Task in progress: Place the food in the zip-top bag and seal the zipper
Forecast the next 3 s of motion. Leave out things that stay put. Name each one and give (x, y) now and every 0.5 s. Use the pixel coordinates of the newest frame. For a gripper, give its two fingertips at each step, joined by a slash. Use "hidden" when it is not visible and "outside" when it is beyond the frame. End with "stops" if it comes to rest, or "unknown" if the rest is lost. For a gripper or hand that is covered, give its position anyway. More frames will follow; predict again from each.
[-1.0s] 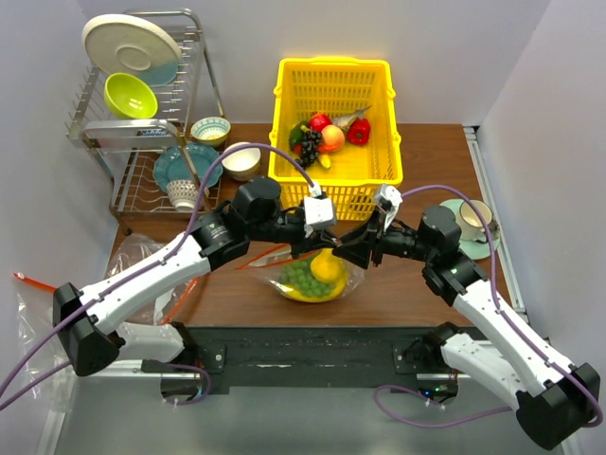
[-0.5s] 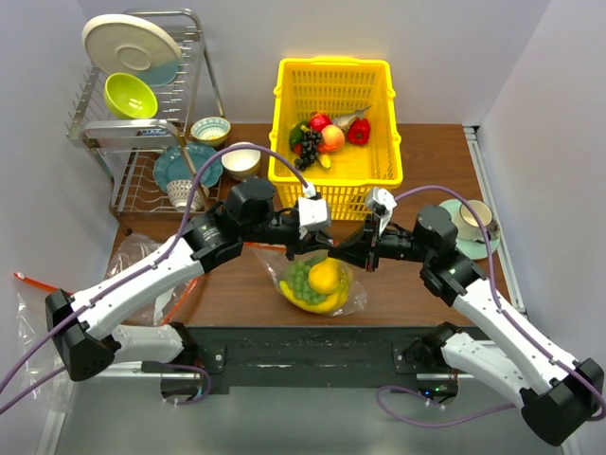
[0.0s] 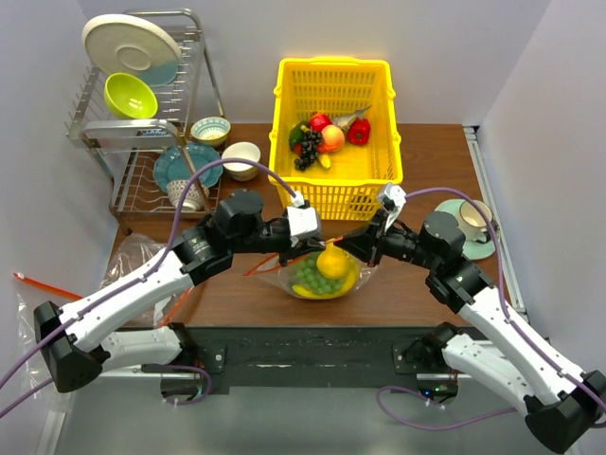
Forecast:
clear zip-top bag of fruit with red zipper: (316, 270) (322, 262) (332, 255) (332, 256) (329, 240) stops
robot's left gripper: (325, 245)/(325, 245) (308, 248)/(308, 249) (287, 249)/(287, 249) (280, 246)/(280, 246) (277, 215)/(277, 215) (263, 194)/(282, 205) (224, 189)/(258, 204)
robot's right gripper: (335, 239)/(335, 239) (356, 223)/(356, 223) (376, 220)/(376, 220) (380, 227)/(380, 227) (373, 217)/(373, 217) (369, 196)/(392, 199) (389, 203)/(426, 206)

